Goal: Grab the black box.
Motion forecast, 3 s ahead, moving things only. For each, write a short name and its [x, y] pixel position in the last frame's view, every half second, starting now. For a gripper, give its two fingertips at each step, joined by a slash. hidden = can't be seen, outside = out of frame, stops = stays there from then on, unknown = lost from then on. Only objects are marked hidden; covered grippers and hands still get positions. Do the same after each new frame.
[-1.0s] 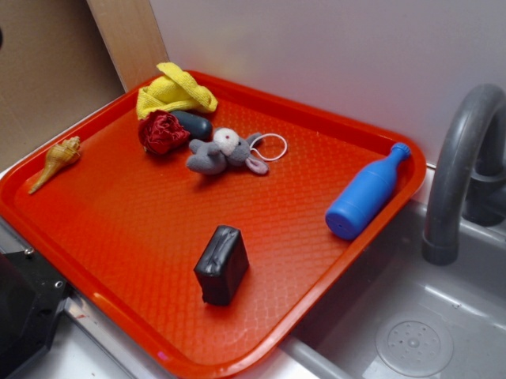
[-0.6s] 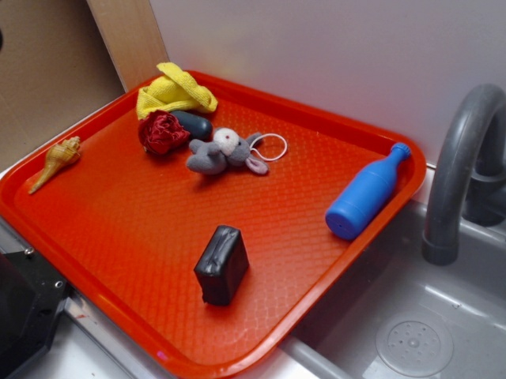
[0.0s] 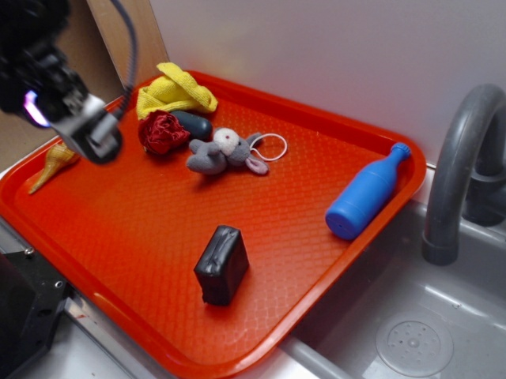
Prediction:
black box: [222, 265] [222, 265] [222, 265] [222, 265] [221, 266] [193, 235] [120, 136]
robot's right gripper: [57, 111]/[98, 136] [174, 149]/[227, 182] [194, 189]/[259, 198] [201, 201]/[265, 200] [198, 245]/[262, 254] [199, 280]/[244, 291] [128, 138]/[154, 148]

